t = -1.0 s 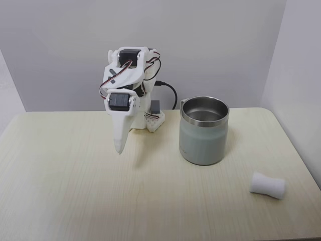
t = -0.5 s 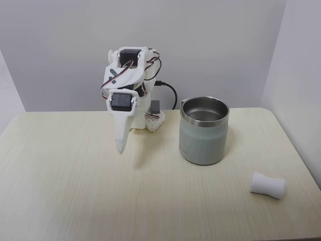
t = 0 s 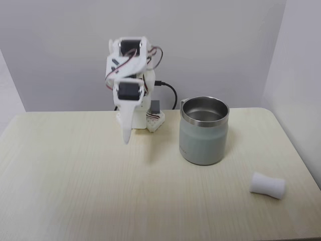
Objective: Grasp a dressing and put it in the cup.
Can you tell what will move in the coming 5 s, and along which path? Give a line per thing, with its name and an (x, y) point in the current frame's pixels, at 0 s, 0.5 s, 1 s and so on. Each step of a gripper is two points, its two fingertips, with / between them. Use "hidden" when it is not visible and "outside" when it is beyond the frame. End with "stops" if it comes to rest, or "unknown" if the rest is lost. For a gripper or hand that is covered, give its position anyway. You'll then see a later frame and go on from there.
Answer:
white gauze roll: (267, 186) (267, 186) (267, 186) (267, 186) (267, 186) (268, 178) (268, 165) (269, 151) (246, 130) (216, 107) (200, 102)
white robot gripper: (126, 144)/(126, 142) (132, 116)/(150, 118) (192, 144)/(229, 132) (241, 174)/(279, 146) (255, 193)/(277, 169) (260, 191)/(274, 172) (263, 177)/(274, 160) (266, 163)/(275, 148) (243, 141)/(252, 129) (213, 117)/(223, 108) (196, 104)/(212, 90)

